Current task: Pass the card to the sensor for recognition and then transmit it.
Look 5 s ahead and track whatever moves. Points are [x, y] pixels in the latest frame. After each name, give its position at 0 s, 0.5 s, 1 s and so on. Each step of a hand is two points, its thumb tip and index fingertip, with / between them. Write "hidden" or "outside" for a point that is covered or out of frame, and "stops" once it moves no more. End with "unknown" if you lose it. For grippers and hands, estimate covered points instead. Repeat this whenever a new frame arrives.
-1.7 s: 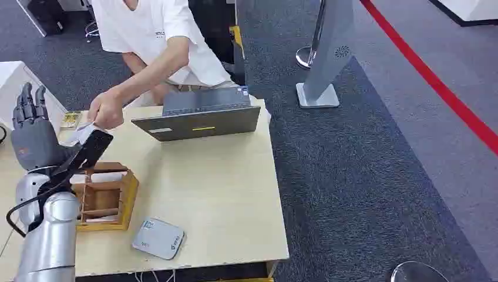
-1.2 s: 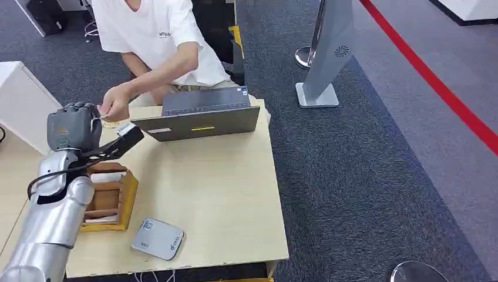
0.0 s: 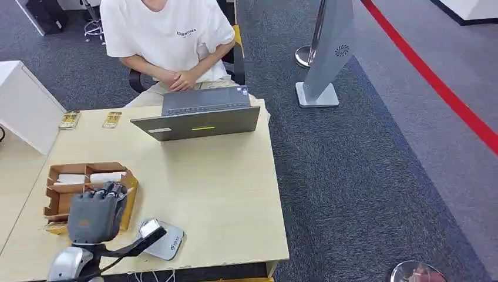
white card: [124, 192] [135, 223] [145, 236] [156, 236] [153, 235] [99, 179] [75, 143] [58, 112] [62, 108] [107, 113] [133, 119]
silver card reader: [158, 238] [158, 238] [161, 241] [166, 246] [164, 248] stops
robot hand: [124, 198]/[122, 186] [131, 225]/[128, 215] [141, 235]/[138, 224] [155, 232]/[152, 220] [150, 231]/[147, 219] [100, 183]/[96, 171] [76, 148]/[72, 136] [59, 118]/[54, 104] [60, 118]/[50, 83] [79, 174]/[69, 132] [95, 219]/[86, 180]
human hand on the right: [176, 74]/[170, 87] [175, 59]/[164, 70] [172, 54]/[160, 64] [168, 56]/[160, 66] [160, 75]/[153, 84] [144, 57]/[134, 66] [105, 80]/[97, 83] [61, 114]/[57, 108] [67, 104]/[66, 110] [108, 102]/[107, 108] [129, 105]/[127, 112]
human hand on the left: [184, 75]/[189, 86] [176, 54]/[184, 63] [173, 49]/[182, 59] [174, 56]/[183, 68] [168, 79]/[173, 91] [163, 94]/[161, 104] [160, 97]/[157, 106] [157, 97]/[154, 106] stops

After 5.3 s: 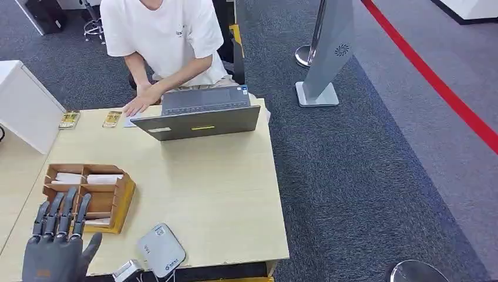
gold card: hidden [56, 224] [56, 224] [56, 224] [56, 224] [56, 224] [57, 223] [61, 222] [64, 221] [64, 214] [63, 202]
robot hand: [99, 233]/[88, 195] [87, 247]/[73, 204] [78, 248]/[62, 206] [71, 246]/[54, 205] [68, 238]/[50, 198] [65, 231]/[47, 191] [62, 226]/[45, 191] [60, 226]/[48, 200] [57, 225]/[50, 210] [57, 218]/[52, 206] [58, 205]/[54, 192]
human hand on the right: [130, 104]/[124, 113] [133, 78]/[128, 95] [138, 78]/[137, 91] [133, 81]/[134, 92] [114, 90]/[113, 100] [95, 99]/[93, 108] [84, 113]/[83, 122] [85, 134]/[89, 144] [86, 156]/[95, 166] [84, 160]/[95, 173] [81, 152]/[90, 169]

